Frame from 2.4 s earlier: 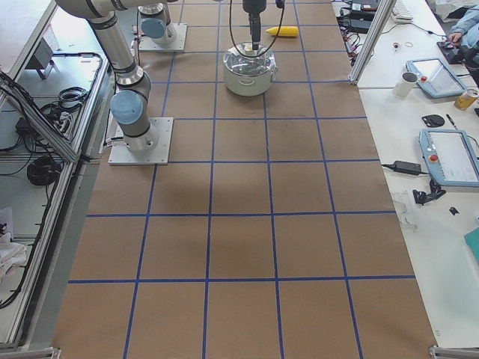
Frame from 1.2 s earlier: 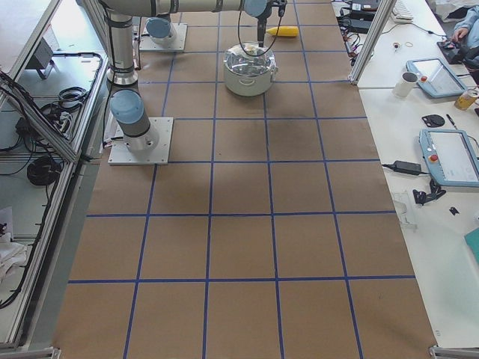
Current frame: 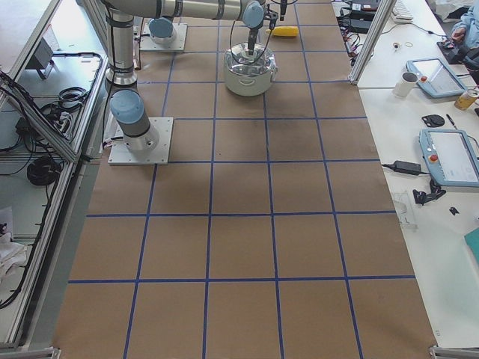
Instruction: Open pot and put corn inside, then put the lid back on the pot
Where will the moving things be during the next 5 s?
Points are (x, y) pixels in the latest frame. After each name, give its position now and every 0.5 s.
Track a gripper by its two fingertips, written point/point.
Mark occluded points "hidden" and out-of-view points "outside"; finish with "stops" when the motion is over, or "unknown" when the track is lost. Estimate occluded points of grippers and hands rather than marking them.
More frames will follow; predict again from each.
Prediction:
glass pot lid: (249, 58) (250, 54) (252, 51) (258, 60) (262, 71) (260, 87) stops
yellow corn cob: (283, 31) (283, 31) (283, 31) (283, 26) (283, 20) (283, 12) (273, 26) (263, 39) (251, 47) (245, 52) (244, 55)
robot's left gripper: (282, 12)/(282, 20) (281, 20)/(281, 28) (281, 24)/(282, 32) (281, 27)/(282, 31) (281, 17)/(283, 21) (282, 12)/(284, 15) (278, 24)/(280, 28) (261, 39)/(262, 43) (249, 48)/(250, 52) (245, 52)/(246, 56) (245, 55)/(245, 59)
robot's right gripper: (254, 43)/(251, 55) (253, 47)/(251, 54) (256, 40)/(254, 47) (265, 36)/(264, 44) (265, 59)/(268, 68) (264, 74)/(267, 83) stops

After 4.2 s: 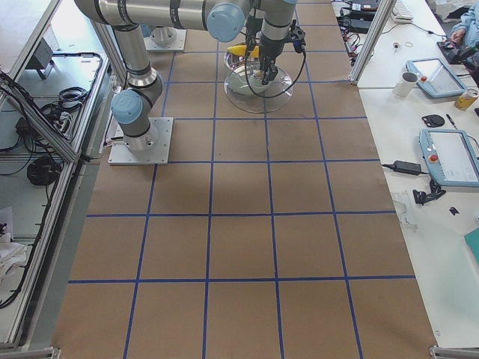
glass pot lid: (258, 89) (258, 89) (258, 88) (258, 88) (258, 86) (261, 74) (265, 61) (260, 51) (254, 45) (252, 47) (250, 50)
yellow corn cob: (245, 51) (244, 54) (244, 57) (246, 63) (248, 69) stops
robot's left gripper: (246, 50)/(247, 54) (245, 54)/(246, 58) (244, 57)/(245, 61) (245, 56)/(246, 63) (242, 45)/(245, 56) (245, 32)/(247, 43) (258, 6)/(259, 16) outside/(265, 2) outside outside outside
robot's right gripper: (262, 74)/(265, 84) (262, 74)/(265, 83) (262, 73)/(265, 83) (262, 73)/(265, 83) (262, 72)/(265, 82) (267, 61)/(268, 71) (270, 47)/(270, 56) (267, 37)/(267, 45) (256, 35)/(255, 43) (253, 39)/(252, 46) (254, 41)/(253, 49)

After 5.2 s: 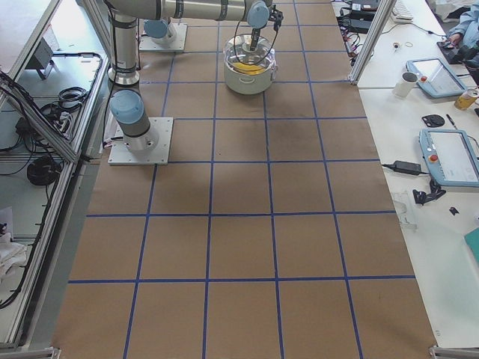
robot's right gripper: (253, 43)/(252, 50) (254, 45)/(253, 52) (254, 45)/(252, 52) (253, 46)/(252, 53) (253, 46)/(252, 53) (254, 47)/(253, 54) (258, 46)/(257, 54) (263, 36)/(261, 50) (261, 31)/(263, 46) (254, 33)/(258, 46) (253, 33)/(259, 47)

